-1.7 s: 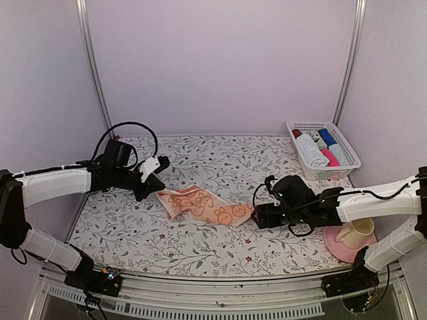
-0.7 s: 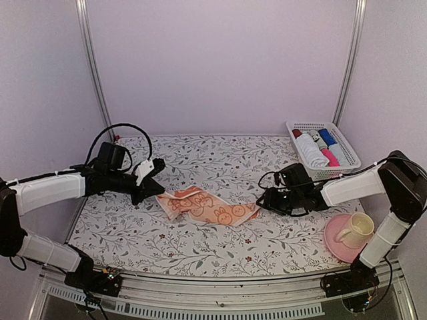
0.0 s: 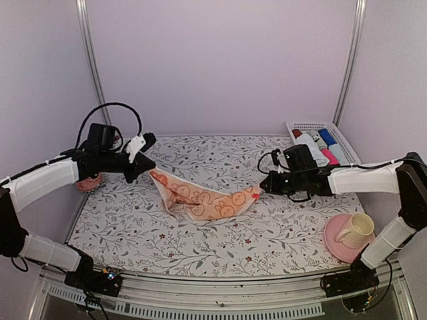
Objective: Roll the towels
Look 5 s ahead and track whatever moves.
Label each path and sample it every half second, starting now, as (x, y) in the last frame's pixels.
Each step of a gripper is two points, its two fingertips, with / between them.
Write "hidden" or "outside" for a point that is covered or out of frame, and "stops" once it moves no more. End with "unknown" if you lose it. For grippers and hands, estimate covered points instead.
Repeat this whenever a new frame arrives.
orange bunny-print towel: (202, 199) (205, 197) (209, 194) (208, 196) (210, 194) (212, 192) (211, 193) (209, 188) (209, 189) (209, 195) (209, 199)
robot's left gripper: (154, 165)/(154, 165) (139, 145)/(139, 145) (132, 149)/(132, 149) (138, 161)/(138, 161) (140, 154)/(140, 154) (127, 152)/(127, 152) (148, 166)/(148, 166) (152, 158)/(152, 158) (148, 166)/(148, 166) (145, 181)/(145, 181) (145, 193)/(145, 193)
robot's right gripper: (261, 185)/(262, 185) (280, 157)/(280, 156) (293, 158)/(294, 157) (278, 162)/(278, 162) (274, 147)/(274, 147) (298, 144)/(298, 144) (269, 164)/(270, 164) (263, 156)/(264, 156) (269, 162)/(269, 162) (272, 181)/(272, 181) (274, 187)/(275, 187)

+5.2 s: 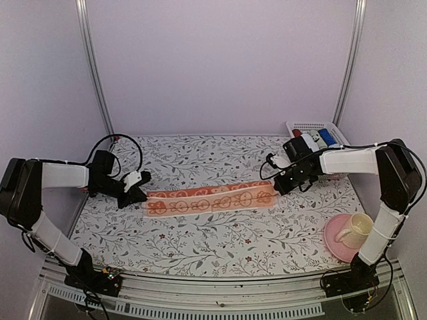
robot's left gripper: (146, 197)/(147, 200) (143, 199)/(145, 208) (136, 194)/(138, 212) (134, 186)/(139, 197) (137, 193)/(142, 198) (141, 195)/(145, 198) (144, 196)/(147, 197) (146, 196)/(146, 196) (147, 192)/(147, 192) (146, 190)/(146, 190) (145, 188)/(145, 188)
robot's right gripper: (275, 188)/(276, 188) (271, 196)/(274, 194) (271, 201)/(282, 194) (273, 186)/(287, 182) (269, 183)/(279, 182) (268, 183)/(276, 182) stops

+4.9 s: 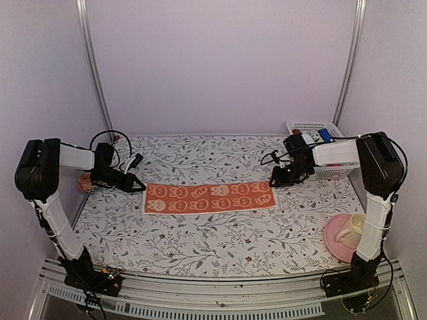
robot's left gripper: (145, 188)/(145, 188) (144, 187)/(144, 187) (144, 185)/(144, 185) (144, 183)/(144, 183) (144, 179)/(144, 179) (137, 179)/(145, 181) (141, 161)/(148, 165) (154, 182)/(160, 187) (151, 179)/(160, 187) (144, 176)/(156, 188) (132, 176)/(144, 188)
robot's right gripper: (270, 184)/(275, 184) (271, 187)/(272, 187) (273, 186)/(273, 186) (273, 186)/(273, 186) (273, 185)/(273, 185) (270, 185)/(277, 185) (258, 171)/(268, 170) (245, 182)/(252, 183) (252, 177)/(263, 179) (267, 195)/(280, 196) (259, 193)/(270, 194)

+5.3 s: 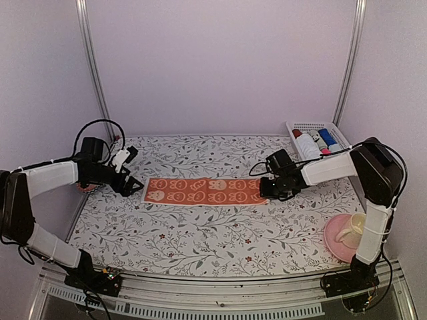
orange bunny-print towel: (207, 192) (229, 192) (229, 191) (216, 191) (213, 193) stops
robot's left gripper: (130, 173)/(143, 187) (130, 172)/(143, 185) (131, 174)/(144, 187) (130, 175)/(143, 187) (130, 174)/(143, 187) (131, 176)/(143, 189) (151, 164)/(160, 174) (189, 186)/(193, 195) (185, 195)/(189, 201) (179, 190)/(186, 200) (194, 176)/(198, 181)
robot's right gripper: (261, 194)/(263, 194) (289, 189)/(290, 189) (257, 170)/(258, 170) (214, 172)/(215, 171) (209, 179)/(210, 179) (193, 184)/(201, 183) (212, 190)/(218, 189) (227, 182)/(232, 182) (231, 186)/(235, 186) stops

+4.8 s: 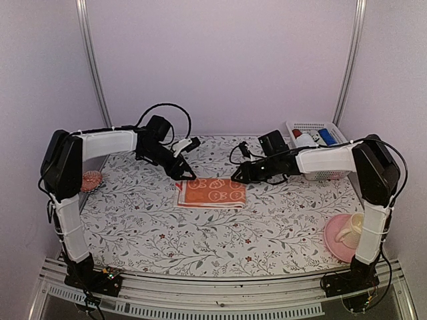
orange bunny-print towel: (211, 193) (211, 193) (211, 192) (211, 192) (211, 192) (212, 197) (213, 209) (212, 214) stops
robot's left gripper: (190, 171)/(195, 179) (192, 185)/(195, 189) (190, 183)/(197, 190) (183, 170)/(190, 182) (183, 182)/(188, 193) (177, 181)/(183, 197) (159, 176)/(167, 192) (158, 183)/(165, 198) stops
robot's right gripper: (232, 179)/(237, 179) (234, 199)/(239, 200) (236, 200)/(242, 200) (242, 188)/(251, 187) (237, 175)/(245, 173) (241, 185)/(249, 182) (239, 220)/(248, 214) (216, 183)/(232, 173) (223, 186)/(235, 177) (227, 183)/(239, 175) (214, 179)/(227, 172)

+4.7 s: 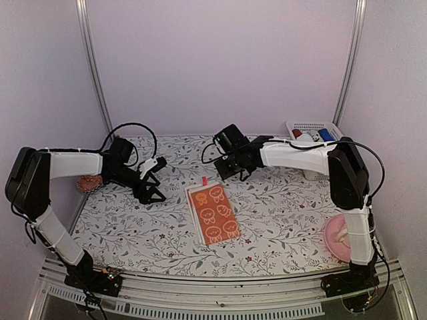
orange bunny-print towel: (212, 214) (213, 212) (216, 209) (219, 203) (221, 201) (221, 201) (221, 200) (220, 202) (219, 206) stops
robot's left gripper: (159, 185)/(165, 199) (159, 184)/(164, 201) (170, 195)/(170, 218) (191, 209)/(186, 233) (201, 213)/(197, 231) (203, 222)/(202, 225) (204, 224)/(204, 224) (201, 222)/(201, 222) stops
robot's right gripper: (219, 171)/(232, 165) (215, 188)/(228, 181) (226, 181)/(240, 174) (234, 178)/(254, 167) (254, 169)/(278, 158) (261, 175)/(285, 162) (251, 217)/(264, 190) (240, 237)/(241, 212) (231, 233)/(234, 213) (229, 234)/(230, 224) (230, 224)/(231, 220)

